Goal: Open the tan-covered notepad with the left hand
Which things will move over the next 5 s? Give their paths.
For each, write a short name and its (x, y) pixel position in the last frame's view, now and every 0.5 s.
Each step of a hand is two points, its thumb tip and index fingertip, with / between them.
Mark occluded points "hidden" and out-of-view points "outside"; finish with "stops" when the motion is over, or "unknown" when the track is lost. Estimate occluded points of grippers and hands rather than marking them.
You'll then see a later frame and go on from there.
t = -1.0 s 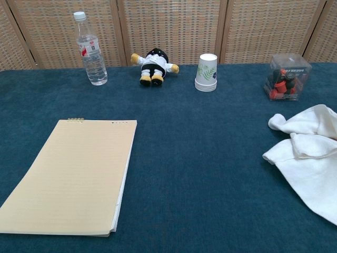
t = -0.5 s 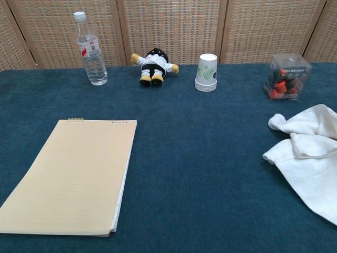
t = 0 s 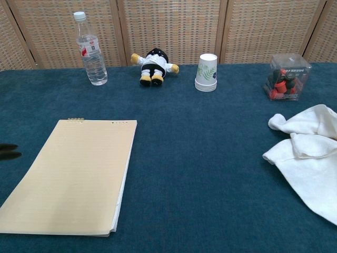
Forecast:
tan-covered notepad: (74, 176) (74, 176) (74, 176) (75, 175) (77, 172) (80, 168) (84, 163) (84, 163) (85, 164) (84, 171) (77, 186)
left robot hand: (0, 221)/(22, 154) (0, 241)/(46, 170) (0, 239)/(43, 169) (3, 231)/(43, 165) (4, 221)/(42, 161) (12, 211)/(47, 157) (25, 198)/(59, 146) (35, 190)/(71, 135) (44, 181)/(66, 148) (37, 169)/(41, 167) (15, 167)/(19, 166)

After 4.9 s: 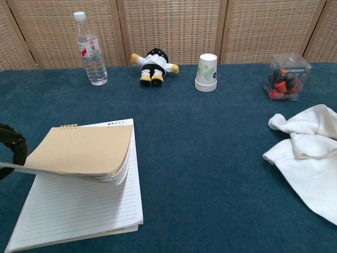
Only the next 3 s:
tan-covered notepad: (81, 181) (62, 209) (53, 172) (51, 153) (56, 168) (57, 173) (57, 173)

